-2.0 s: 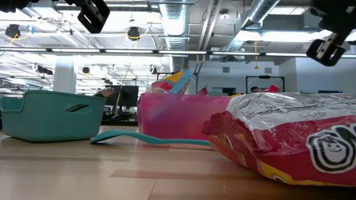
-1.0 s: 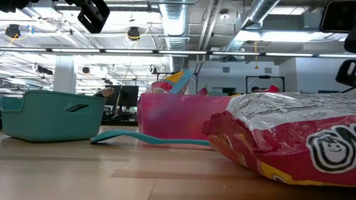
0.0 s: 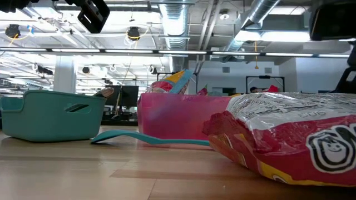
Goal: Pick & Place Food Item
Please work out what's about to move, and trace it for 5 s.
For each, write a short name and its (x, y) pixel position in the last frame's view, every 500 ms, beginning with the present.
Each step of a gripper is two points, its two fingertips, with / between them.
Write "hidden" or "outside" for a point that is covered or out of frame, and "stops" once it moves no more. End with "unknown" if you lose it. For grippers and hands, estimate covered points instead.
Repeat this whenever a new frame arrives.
red Maruchan ramen packet: (311, 136) (311, 136) (311, 136) (311, 136) (288, 138) (285, 139) (295, 139) (296, 135) (297, 131) (297, 132) (296, 134)
robot's right gripper: outside outside outside outside outside outside (328, 133)/(332, 150) (348, 141)/(351, 159) (345, 151)/(349, 166) (345, 160)/(345, 161) (344, 159)/(344, 159)

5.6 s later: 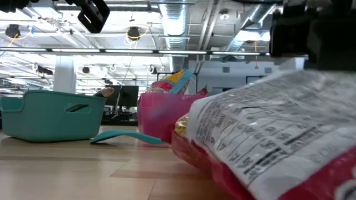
red Maruchan ramen packet: (295, 136) (295, 102) (296, 85) (287, 69) (262, 34) (235, 13) (219, 39) (216, 56) (214, 71) (217, 74) (225, 78)
robot's right gripper: (319, 105)/(319, 105) (291, 34)/(291, 34) (286, 15)/(286, 15) outside outside outside (223, 13)/(223, 13) (217, 29)/(217, 29) (206, 45)/(206, 45) (214, 52)/(214, 52) (235, 73)/(235, 73)

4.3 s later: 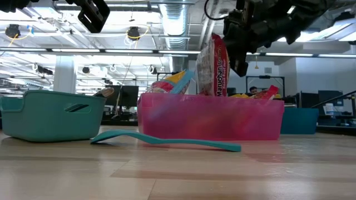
red Maruchan ramen packet: (213, 72) (224, 77) (228, 79) (232, 82) (236, 85) stops
robot's right gripper: (209, 54)/(209, 54) (227, 64)/(227, 64) (242, 80)/(242, 80) (246, 84)/(246, 84) (245, 82)/(246, 85) (244, 81)/(246, 86) (248, 82)/(250, 87) (252, 68)/(254, 73) (252, 68)/(252, 71) (242, 86)/(242, 86) (243, 75)/(243, 75)

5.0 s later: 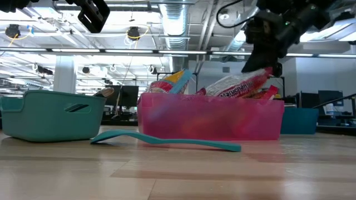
robot's right gripper: (243, 75)/(243, 75) (245, 52)/(245, 52) (250, 28)/(250, 28) (258, 18)/(258, 18) (264, 11)/(264, 11) (264, 11)/(264, 11) (263, 14)/(263, 14) (261, 25)/(261, 25) (261, 25)/(261, 25) (261, 26)/(261, 26) (257, 28)/(257, 28)

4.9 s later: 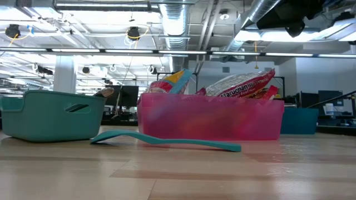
robot's left gripper: outside outside outside outside outside outside outside (175, 77)/(175, 77) (162, 90)/(162, 90) (157, 102)/(156, 99) (153, 114)/(151, 111)
robot's right gripper: (259, 27)/(259, 27) (253, 32)/(253, 32) (253, 31)/(253, 31) (253, 32)/(253, 32) (253, 32)/(253, 32) (251, 34)/(251, 34) (248, 38)/(248, 38) stops

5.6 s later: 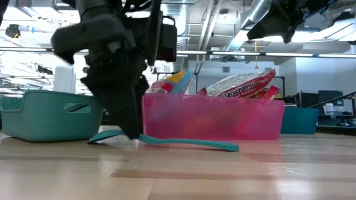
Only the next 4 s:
teal plastic serving spoon: (162, 141) (160, 141) (158, 141) (154, 139) (159, 137) (171, 130) (190, 113) (217, 82) (234, 63)
robot's left gripper: (141, 136)/(137, 138) (140, 142)/(137, 144) (141, 142)/(137, 145) (142, 142)/(141, 143) (148, 140)/(148, 141) (158, 136)/(158, 136) (178, 121)/(178, 120) (209, 92)/(210, 90) (237, 52)/(238, 46)
robot's right gripper: (248, 37)/(248, 37) (248, 37)/(248, 37) (248, 37)/(248, 37) (248, 37)/(248, 38) (248, 37)/(248, 37) (248, 37)/(248, 37) (251, 35)/(251, 35) (273, 17)/(273, 17) outside

